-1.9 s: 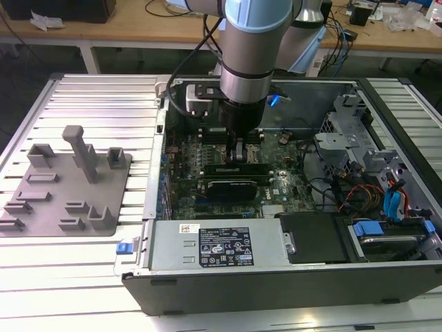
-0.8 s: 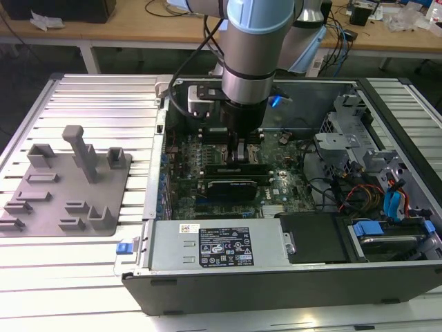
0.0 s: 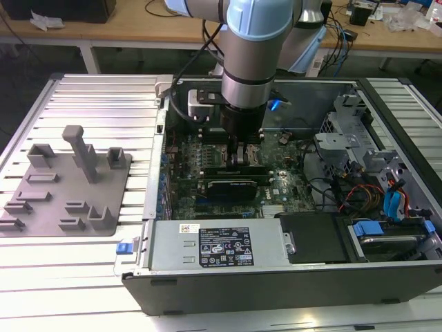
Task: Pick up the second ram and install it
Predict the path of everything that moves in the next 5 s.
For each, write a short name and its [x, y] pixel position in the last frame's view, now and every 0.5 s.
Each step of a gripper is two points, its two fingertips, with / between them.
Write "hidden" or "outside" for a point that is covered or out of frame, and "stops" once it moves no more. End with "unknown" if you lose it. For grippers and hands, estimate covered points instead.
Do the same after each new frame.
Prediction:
gripper: [228, 179]/[228, 179] [228, 179]/[228, 179] [228, 180]/[228, 180] [228, 178]/[228, 181] [228, 174]/[229, 177] [230, 172]/[231, 174] [236, 172]/[237, 174] stops

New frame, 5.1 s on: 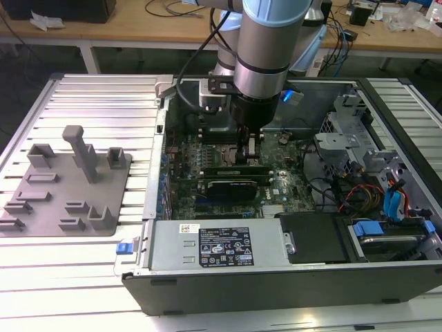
gripper: [237, 172]/[237, 172] [247, 172]/[247, 172] [260, 172]/[260, 172] [262, 173]/[262, 173] [262, 175]/[262, 175] [261, 176]/[261, 176] [261, 177]/[261, 177] [262, 173]/[262, 173] [262, 172]/[262, 172] [249, 173]/[249, 173] [230, 173]/[230, 173]

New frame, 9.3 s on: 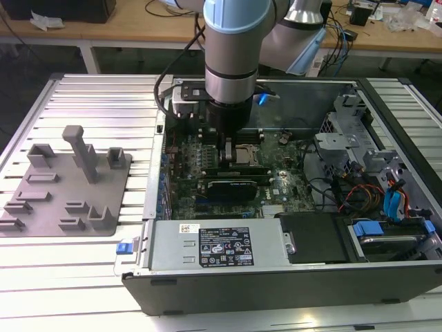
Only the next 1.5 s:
gripper: [220, 175]/[220, 175] [222, 173]/[222, 173] [235, 172]/[235, 172] [238, 171]/[238, 171]

